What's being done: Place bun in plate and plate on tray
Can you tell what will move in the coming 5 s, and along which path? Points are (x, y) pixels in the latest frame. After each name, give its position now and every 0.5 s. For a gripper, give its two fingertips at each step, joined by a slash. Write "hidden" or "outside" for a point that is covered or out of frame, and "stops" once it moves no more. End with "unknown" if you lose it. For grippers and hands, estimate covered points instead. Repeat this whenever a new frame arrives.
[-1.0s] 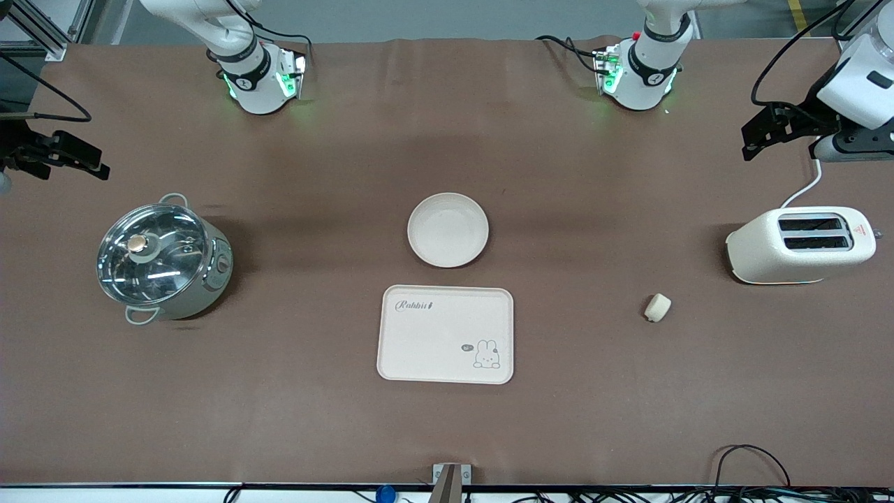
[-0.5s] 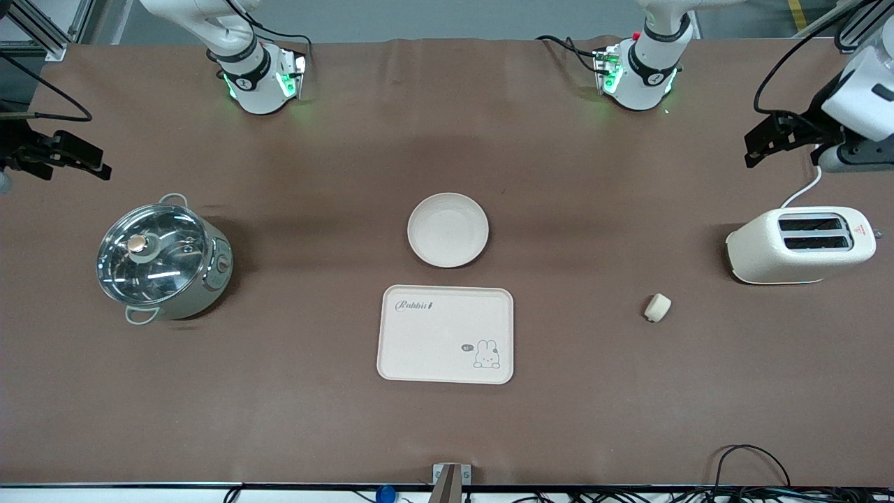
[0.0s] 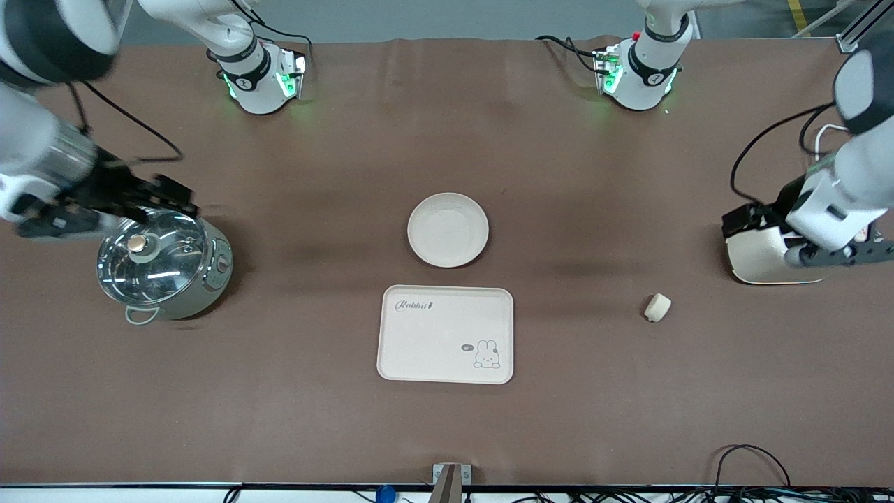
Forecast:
small white bun: (657, 307) (657, 307) (657, 307) (657, 309) (601, 293) (501, 251) (485, 249) (473, 249) (462, 251) (457, 278) (453, 306)
round white plate: (448, 229) (448, 229) (448, 229) (448, 229) (448, 229) (448, 229) (450, 232) (452, 235) (454, 240) (451, 267) (447, 296)
robot's left gripper: (724, 235)/(775, 232) (673, 287)/(712, 280) (642, 306)/(675, 300) (646, 307)/(660, 305) (598, 292)/(611, 288) (500, 253)/(514, 247) (445, 238)/(461, 228) (440, 254)/(469, 233) (532, 292)/(565, 265) (640, 293)/(681, 268) (726, 240)/(786, 232)
robot's right gripper: (155, 222)/(201, 217) (267, 246)/(302, 244) (325, 227)/(357, 227) (364, 227)/(395, 227) (389, 229)/(420, 228) (401, 232)/(430, 232) (404, 233)/(428, 233) (411, 233)/(422, 233) (419, 233)/(420, 233) (418, 251)/(420, 251) (405, 302)/(407, 303)

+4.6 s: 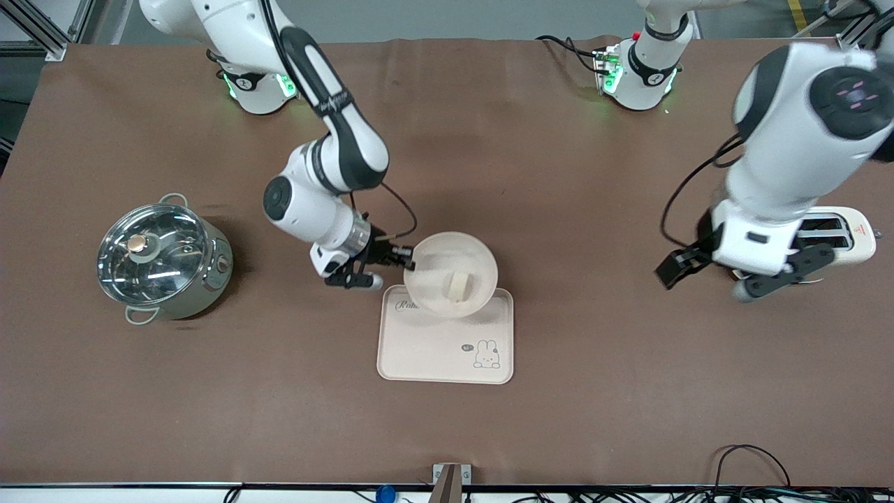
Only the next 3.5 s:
small white bun: (455, 285) (452, 314) (450, 337) stops
round white plate: (450, 274) (447, 304) (444, 327) stops
robot's left gripper: (669, 282)/(715, 261) (737, 223)/(799, 218) (744, 161)/(804, 162) (731, 148)/(791, 149) stops
robot's right gripper: (411, 267)/(413, 267) (405, 311)/(407, 311) (406, 317)/(408, 318) (397, 315)/(418, 317) (347, 317)/(381, 321) (212, 310)/(251, 309) (64, 236)/(115, 230) outside/(56, 187)

